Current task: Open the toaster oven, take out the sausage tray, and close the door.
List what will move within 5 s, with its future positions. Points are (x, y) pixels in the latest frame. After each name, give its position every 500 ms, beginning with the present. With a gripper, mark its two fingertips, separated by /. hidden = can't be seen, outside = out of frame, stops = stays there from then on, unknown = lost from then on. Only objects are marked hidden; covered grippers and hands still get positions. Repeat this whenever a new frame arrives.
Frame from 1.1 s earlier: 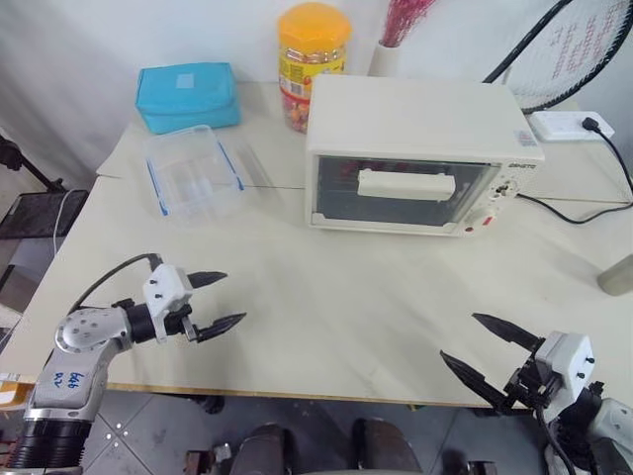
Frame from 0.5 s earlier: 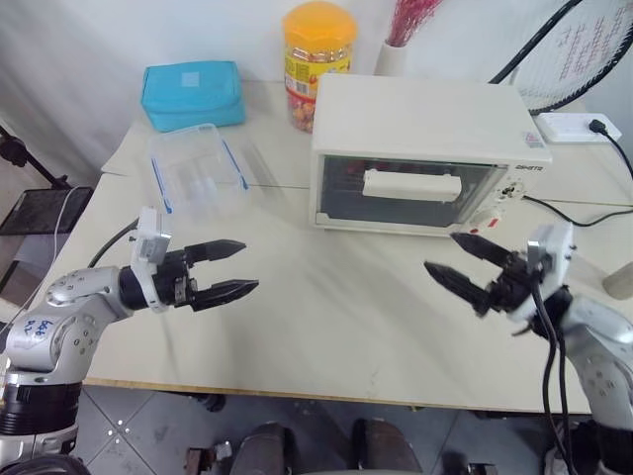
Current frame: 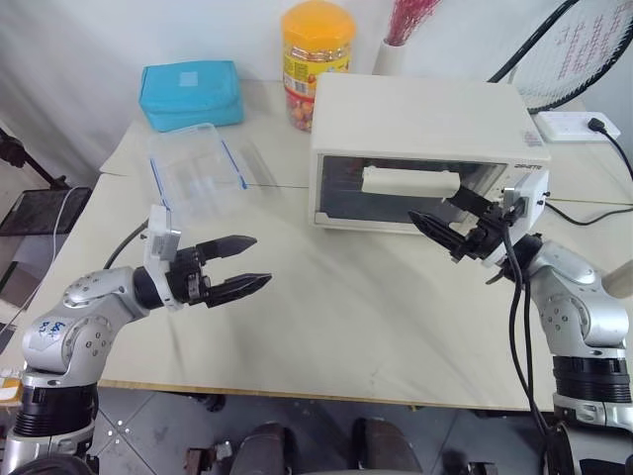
glass toaster oven door with white handle: (404, 193) (409, 215) (413, 215) (406, 232) (396, 251) (387, 265) (382, 265) (379, 263) (378, 262) (379, 260) (386, 261)
metal baking tray: (392, 174) (393, 174) (398, 174) (396, 174) (393, 173) (389, 173) (383, 172) (381, 174) (380, 197) (380, 235) (375, 244)
red sausage: (356, 164) (358, 163) (362, 163) (361, 163) (358, 163) (355, 162) (347, 161) (345, 163) (346, 186) (348, 222) (338, 234)
red sausage: (378, 167) (379, 167) (384, 167) (383, 167) (380, 167) (376, 166) (369, 165) (368, 168) (369, 191) (373, 229) (365, 237)
red sausage: hidden (403, 171) (408, 171) (406, 171) (403, 171) (399, 171) (393, 169) (392, 171) (393, 195) (396, 234) (390, 240)
left gripper: (257, 240)/(272, 276) (270, 217)/(281, 237) (331, 190)/(324, 203) (329, 205)/(326, 224) (317, 226)/(325, 252) (305, 240)/(324, 271) (298, 225)/(322, 261) (321, 190)/(345, 225) (321, 184)/(342, 216) (305, 198)/(323, 225) (301, 238)/(303, 242)
right gripper: (439, 185)/(408, 212) (438, 235)/(408, 278) (440, 236)/(411, 280) (437, 220)/(411, 256) (432, 195)/(412, 221) (423, 176)/(412, 193) (405, 178)/(404, 189) (398, 184)/(398, 190) (398, 212)/(398, 218) (400, 255)/(401, 262) (398, 263)/(399, 269)

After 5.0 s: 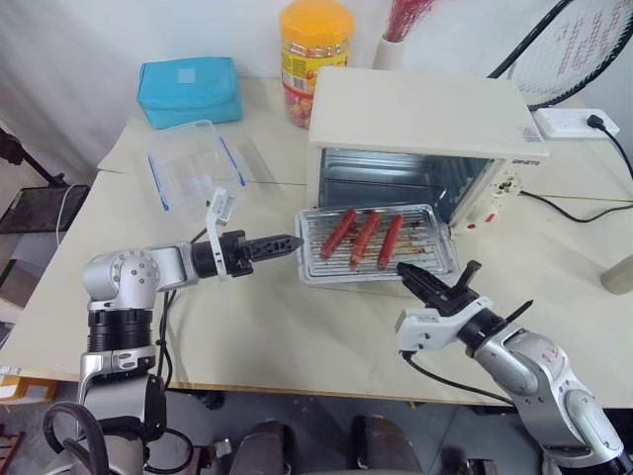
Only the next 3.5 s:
glass toaster oven door with white handle: (386, 261) (387, 261) (386, 261) (384, 262) (387, 259) (392, 229) (409, 193) (407, 192)
metal baking tray: (375, 244) (362, 240) (340, 240) (263, 245) (212, 247) (210, 239) (275, 263) (329, 292)
red sausage: (338, 234) (324, 232) (304, 236) (236, 256) (186, 273) (183, 266) (236, 279) (279, 296)
red sausage: (365, 237) (355, 240) (336, 246) (260, 249) (206, 253) (206, 246) (262, 269) (308, 299)
red sausage: (390, 240) (376, 237) (352, 238) (270, 238) (212, 242) (213, 236) (286, 267) (352, 311)
left gripper: (301, 238)/(303, 242) (303, 236)/(300, 241) (286, 239)/(283, 247) (221, 259)/(220, 267) (179, 272)/(179, 280) (177, 265)/(179, 274) (229, 274)/(228, 282) (273, 286)/(269, 293)
right gripper: (398, 263)/(399, 269) (386, 260)/(386, 268) (394, 263)/(392, 271) (457, 277)/(458, 282) (480, 282)/(481, 286) (469, 233)/(470, 237) (516, 230)/(503, 252) (544, 315)/(511, 359)

